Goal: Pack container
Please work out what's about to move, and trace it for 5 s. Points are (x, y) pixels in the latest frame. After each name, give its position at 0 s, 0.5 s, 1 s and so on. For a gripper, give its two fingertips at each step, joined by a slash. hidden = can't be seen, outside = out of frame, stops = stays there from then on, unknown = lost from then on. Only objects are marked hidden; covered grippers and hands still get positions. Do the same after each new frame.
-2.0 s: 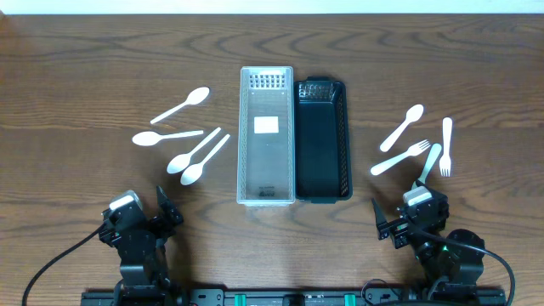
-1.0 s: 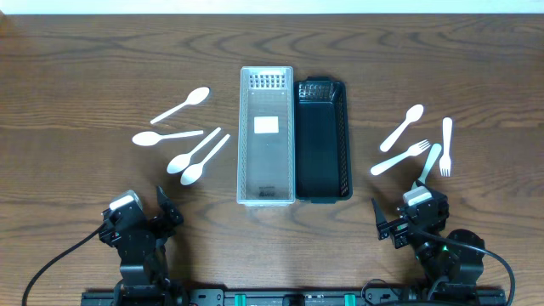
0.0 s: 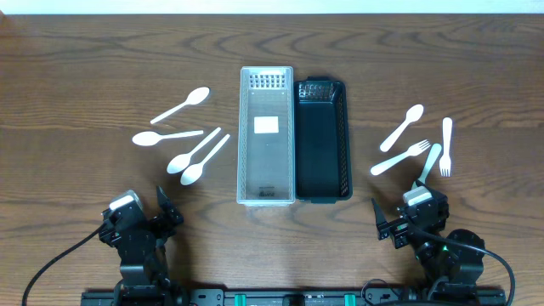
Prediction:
mint green plastic fork: (426, 171) (426, 171) hidden (426, 171) (426, 171) (426, 171) (426, 171) (428, 175) (404, 134) (332, 144) (316, 161)
robot's left gripper: (117, 205)/(161, 189) (125, 202)/(169, 189) (149, 188)/(192, 185) (138, 136)/(184, 132) (117, 120)/(163, 114) stops
robot's right gripper: (373, 200)/(415, 183) (357, 211)/(393, 187) (363, 204)/(399, 184) (380, 134)/(421, 131) (405, 126)/(445, 140) (409, 152)/(437, 163) (408, 164)/(429, 175) (424, 174)/(427, 176) (410, 126)/(413, 127) (325, 144)/(340, 144) (384, 99)/(421, 107)

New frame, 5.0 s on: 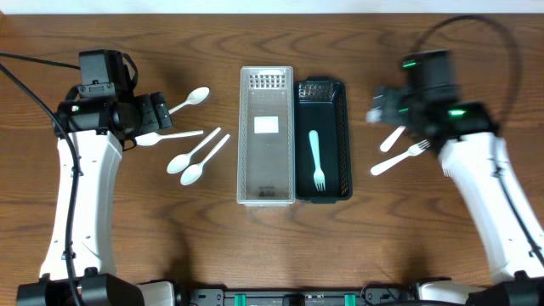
white plastic fork: (447, 148) (447, 148) (447, 148) (448, 150) (431, 93) (318, 121) (304, 139) stops
robot's right gripper: (384, 99)/(421, 107) (436, 126)/(473, 139) (436, 146)/(460, 155) (446, 153)/(449, 154) (424, 100)/(426, 101) (315, 127)/(322, 127) (363, 83)/(396, 87) (413, 128)/(440, 145) (401, 142)/(422, 156) (403, 150)/(414, 158) (414, 155)/(416, 156)

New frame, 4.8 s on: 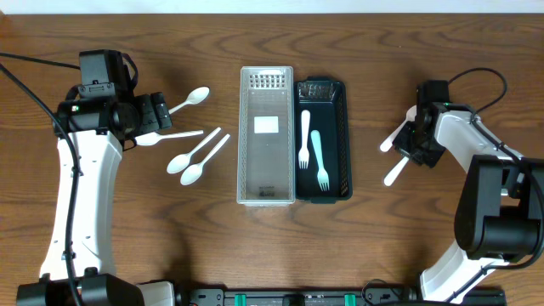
white plastic fork: (405, 162) (409, 132) (327, 142) (318, 143) (311, 144) (311, 144) (311, 144) (311, 144) (310, 140) stops
white spoon with wide handle: (402, 128) (402, 128) (402, 128) (402, 128) (402, 128) (402, 128) (404, 132) (381, 94) (329, 132) (318, 144) (318, 144)
robot's left gripper: (116, 121)/(162, 115) (116, 121)/(162, 115) (116, 121)/(162, 115) (116, 121)/(162, 115) (116, 121)/(162, 115) (116, 121)/(162, 115) (116, 121)/(162, 115) (116, 121)/(162, 115) (116, 121)/(162, 115) (146, 133)/(187, 126) (169, 128)/(205, 138)
robot's right gripper: (407, 154)/(411, 157) (405, 124)/(405, 124) (320, 136)/(335, 137) (356, 92)/(388, 96) (400, 116)/(426, 129) (391, 123)/(413, 135) (399, 135)/(403, 137) (388, 87)/(392, 88) (313, 132)/(327, 133) (371, 80)/(410, 88) (456, 98)/(493, 121)

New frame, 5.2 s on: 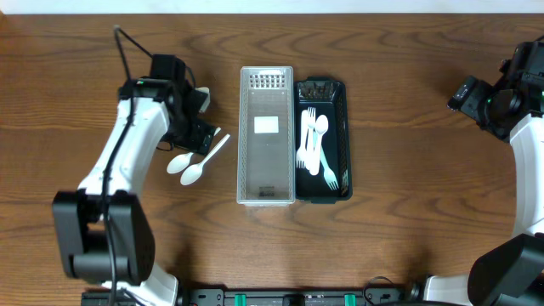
white spoon with thin handle: (205, 160) (205, 160) (204, 162) (203, 169) (198, 154) (229, 123) (257, 134) (256, 147) stops
robot's left gripper: (176, 134)/(207, 148) (196, 146)/(216, 161) (202, 155)/(218, 167) (207, 168)/(208, 169) (194, 155)/(195, 156) (230, 125)/(231, 126) (256, 137)/(262, 138) (208, 120)/(237, 124) (184, 134)/(203, 148) (195, 152)/(203, 158) (191, 154)/(199, 160)

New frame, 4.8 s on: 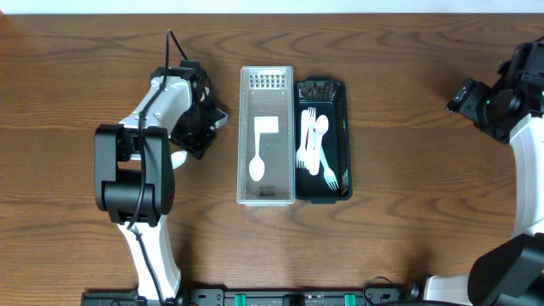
white spoon with thin handle: (191, 148) (191, 148) (190, 148) (190, 148) (191, 146) (204, 137) (255, 118) (262, 129) (269, 139) (272, 144) (272, 144)
robot's left gripper: (193, 151)/(200, 157) (188, 146)/(198, 154) (186, 131)/(199, 141) (184, 143)/(197, 152) (187, 154)/(188, 155) (199, 130)/(200, 131) (252, 125)/(256, 127) (215, 116)/(243, 128) (155, 119)/(189, 119) (148, 142)/(161, 115) (162, 147)/(168, 123)

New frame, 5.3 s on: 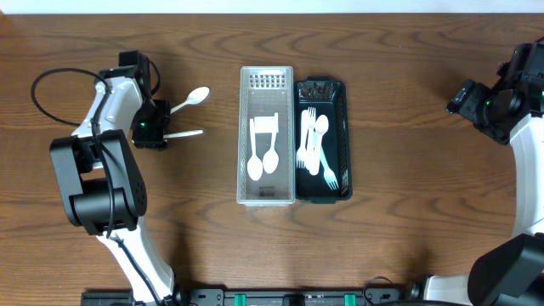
white spoon with thin handle: (167, 137) (167, 138) (167, 139) (182, 136) (242, 141) (275, 158) (278, 162) stops
white spoon with thin handle: (181, 105) (181, 105) (181, 105) (181, 105) (181, 105) hidden hidden (181, 105) (182, 107) (184, 110) (190, 113)
robot's left gripper: (160, 148)/(167, 125) (159, 142)/(167, 123) (163, 142)/(166, 136) (185, 140)/(186, 139) (256, 130)/(257, 131) (242, 129)/(262, 136) (162, 86)/(185, 96) (163, 101)/(180, 112) (170, 106)/(185, 118) (177, 115)/(192, 127) (186, 123)/(187, 124)
robot's right gripper: (454, 102)/(487, 124) (454, 103)/(487, 124) (453, 105)/(486, 125) (453, 105)/(486, 126) (453, 104)/(487, 125) (453, 105)/(486, 126) (452, 105)/(487, 127) (452, 107)/(486, 129) (451, 111)/(485, 132) stops

